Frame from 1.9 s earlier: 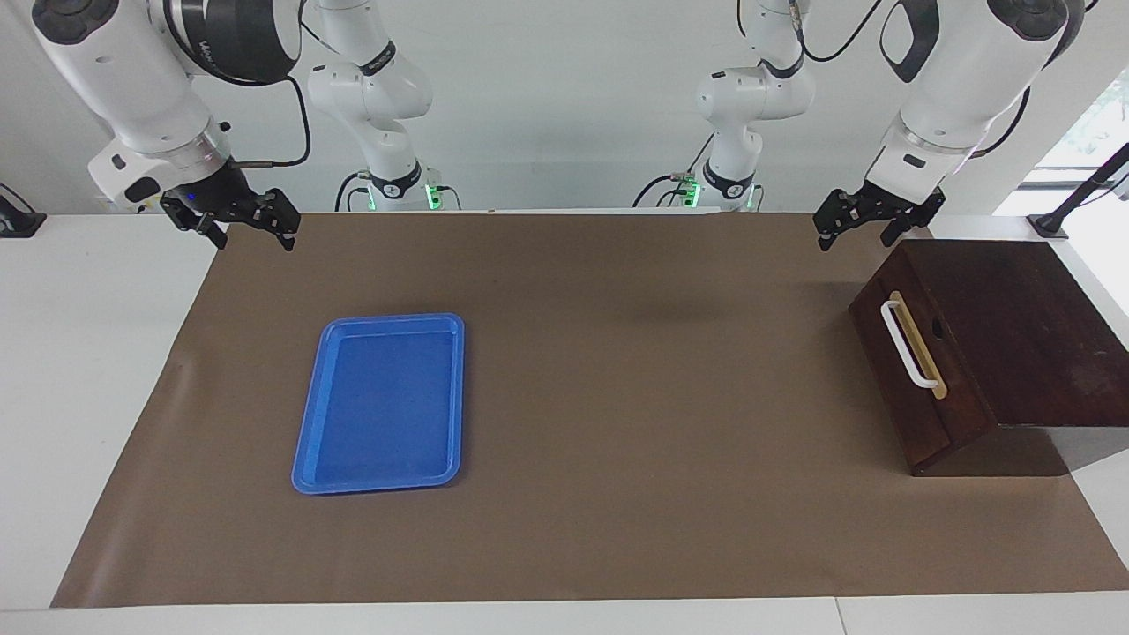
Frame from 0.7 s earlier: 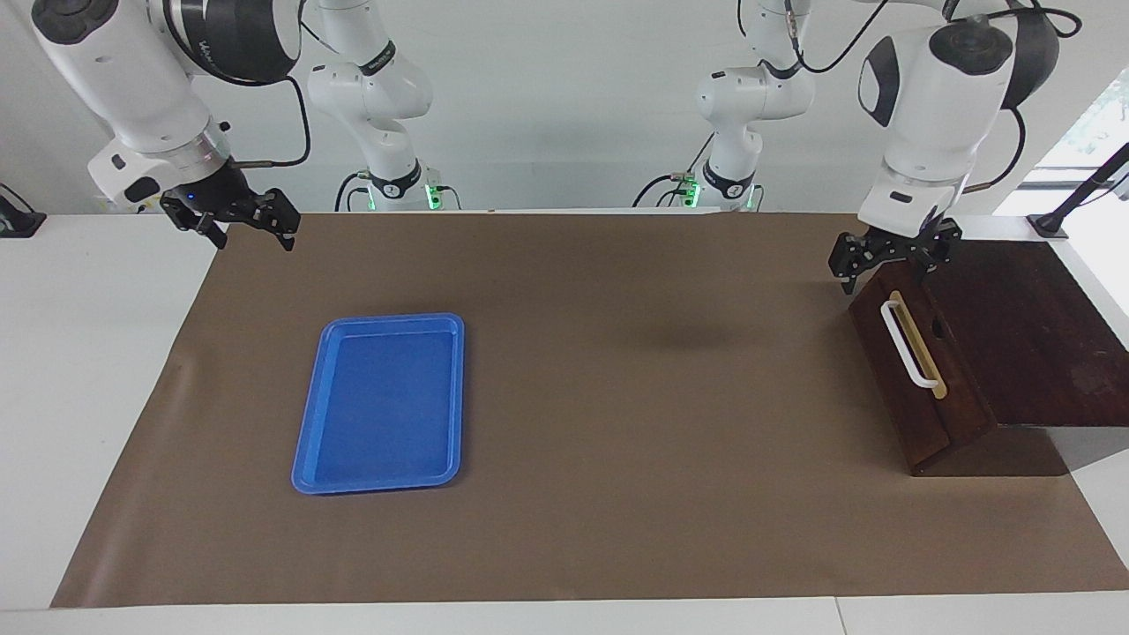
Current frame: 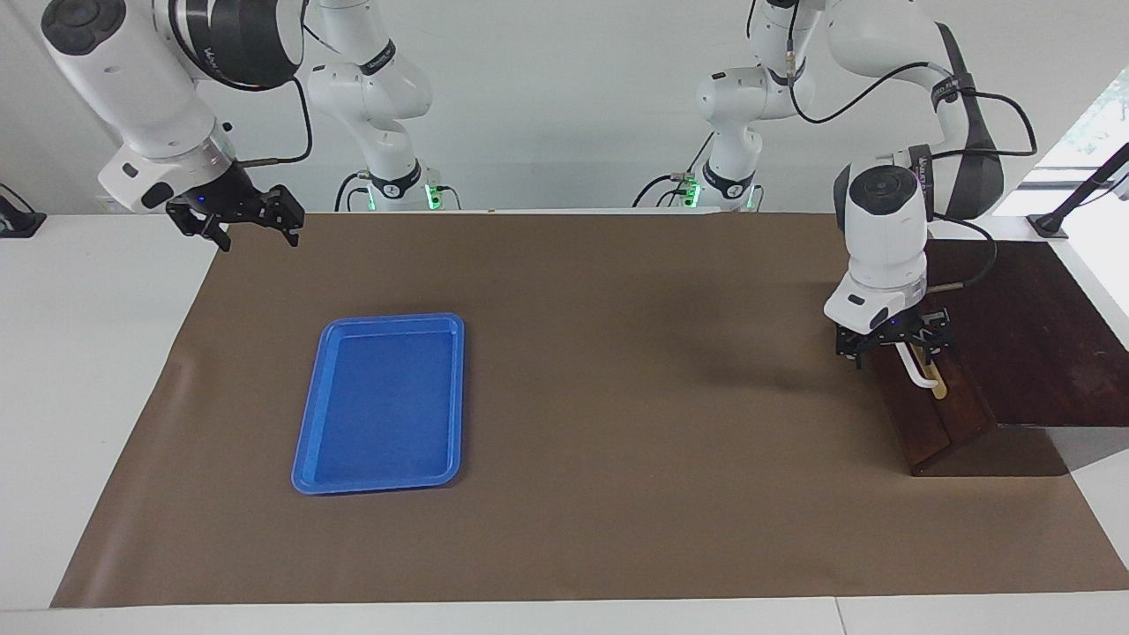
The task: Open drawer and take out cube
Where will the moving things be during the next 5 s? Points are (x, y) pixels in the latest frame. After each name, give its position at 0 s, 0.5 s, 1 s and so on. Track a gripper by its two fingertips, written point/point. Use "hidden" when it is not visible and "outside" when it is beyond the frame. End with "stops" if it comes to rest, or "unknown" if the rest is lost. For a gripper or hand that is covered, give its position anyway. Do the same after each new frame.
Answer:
wooden drawer with white handle: (976, 356) (974, 356) (954, 356) (926, 355) (903, 354) (889, 353) stops
yellow cube: hidden hidden (931, 319) (898, 319) (873, 319) (859, 319) stops
robot's left gripper: (862, 365)/(925, 360) (855, 365)/(914, 361) (827, 372)/(884, 368) (788, 373)/(844, 371) (763, 373)/(819, 372) (748, 371)/(803, 370) (763, 360)/(822, 355) (881, 333)/(911, 300) (903, 337)/(892, 294) (888, 335)/(869, 294) (879, 333)/(865, 304)
robot's right gripper: (229, 246)/(292, 241) (231, 244)/(294, 238) (230, 244)/(293, 238) (228, 243)/(291, 238) (228, 243)/(290, 238) (227, 243)/(290, 238) (227, 243)/(290, 238) (227, 243)/(290, 238) (227, 243)/(290, 237) (230, 246)/(293, 235) (260, 259)/(318, 237)

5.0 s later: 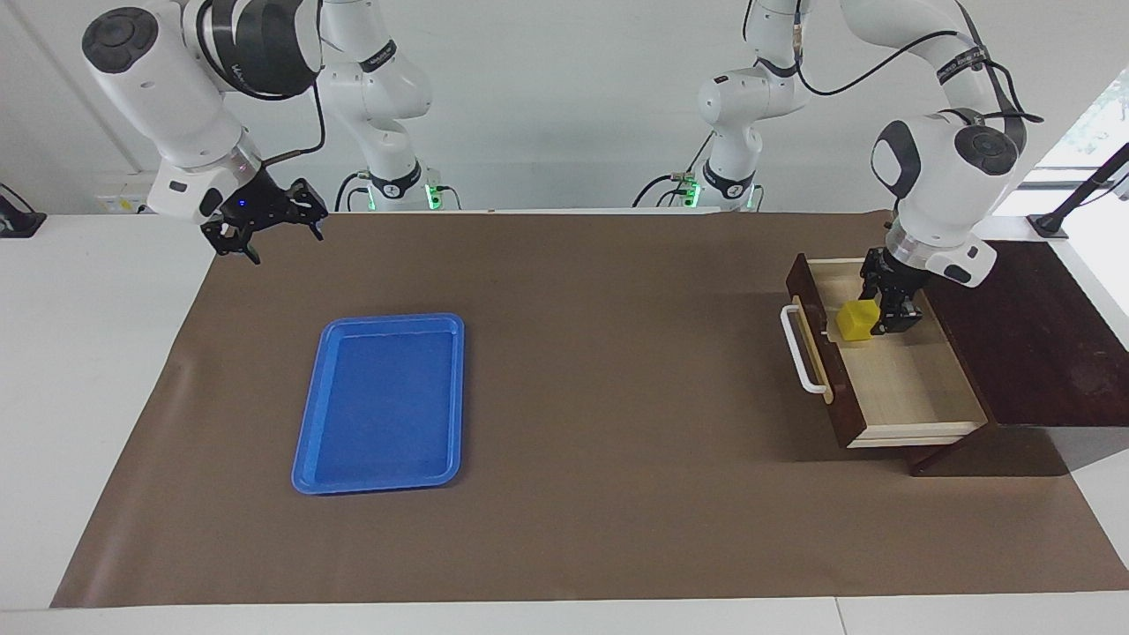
yellow cube: (859, 319) (866, 302) (761, 261) (642, 258) (591, 254) (567, 251) (563, 252) stops
robot's left gripper: (879, 334)/(865, 303) (896, 312)/(882, 287) (783, 273)/(767, 247) (663, 268)/(648, 245) (609, 264)/(596, 242) (584, 260)/(574, 238) (579, 262)/(569, 240) stops
robot's right gripper: (258, 258)/(316, 237) (314, 262)/(362, 228) (384, 272)/(411, 226) (469, 281)/(472, 235) (511, 286)/(499, 247) (534, 282)/(515, 248) (541, 279)/(516, 247) (550, 280)/(527, 244) (559, 272)/(536, 235) stops

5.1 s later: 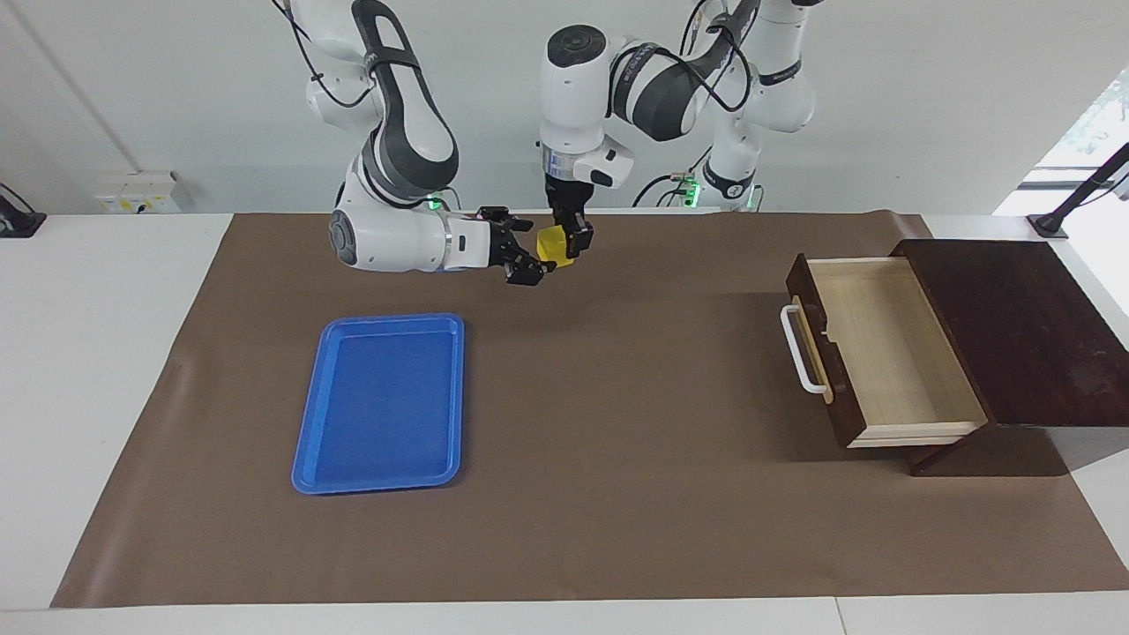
yellow cube: (556, 245) (556, 243) (556, 243) (559, 239) (549, 245) (489, 268) (424, 302) (396, 339) (388, 362) (387, 375) (386, 380)
robot's left gripper: (572, 257)/(561, 236) (574, 254)/(563, 233) (574, 254)/(563, 233) (586, 262)/(565, 226) (621, 280)/(600, 243) (728, 343)/(709, 302) (788, 377)/(771, 337) (830, 384)/(814, 343) stops
robot's right gripper: (553, 266)/(531, 228) (556, 262)/(544, 240) (556, 262)/(544, 240) (559, 256)/(546, 235) (549, 261)/(537, 239) (487, 286)/(479, 262) (413, 319)/(412, 293) (388, 356)/(390, 332) (382, 380)/(385, 356) (378, 392)/(382, 368) (377, 396)/(382, 370)

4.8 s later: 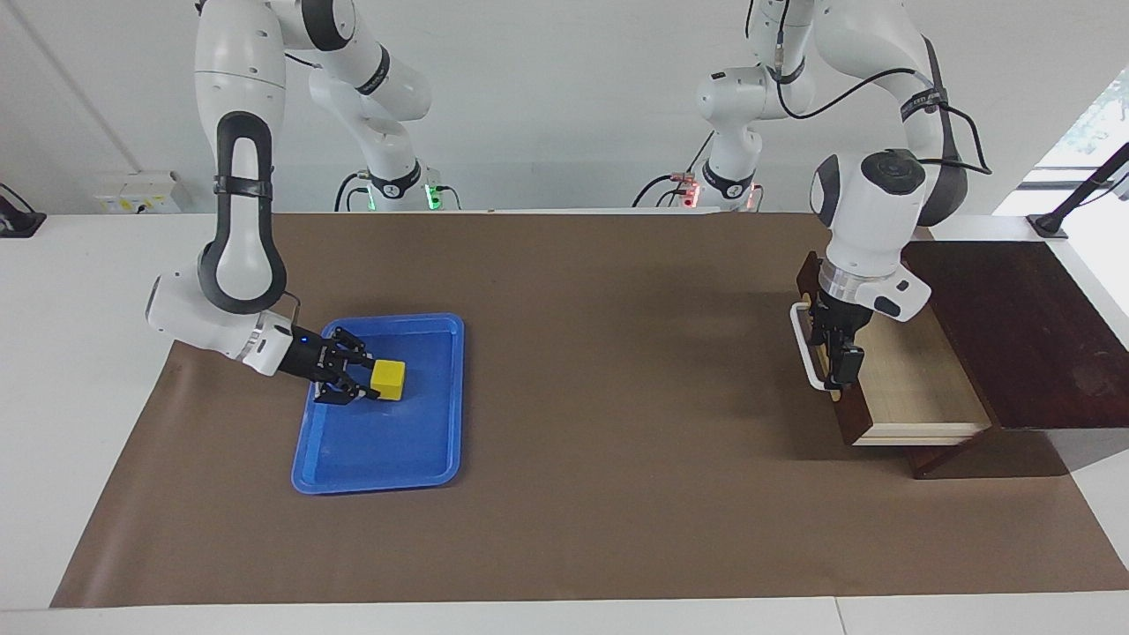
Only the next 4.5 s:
wooden drawer with white handle: (898, 353) (898, 353) (899, 350) (900, 349) (927, 350) (959, 353) (972, 355) stops
robot's left gripper: (835, 386)/(819, 346) (833, 387)/(817, 347) (835, 365)/(830, 322) (841, 371)/(829, 327) (865, 372)/(848, 329) (950, 367)/(930, 324) (950, 360)/(925, 317) (915, 348)/(895, 304) (863, 286)/(898, 259) (828, 251)/(880, 241)
robot's right gripper: (378, 395)/(382, 371) (371, 402)/(378, 361) (364, 398)/(372, 355) (344, 378)/(362, 327) (310, 318)/(351, 269) (266, 234)/(327, 206) (242, 228)/(307, 221) (237, 229)/(301, 227) (230, 223)/(295, 222) (226, 227)/(292, 226)

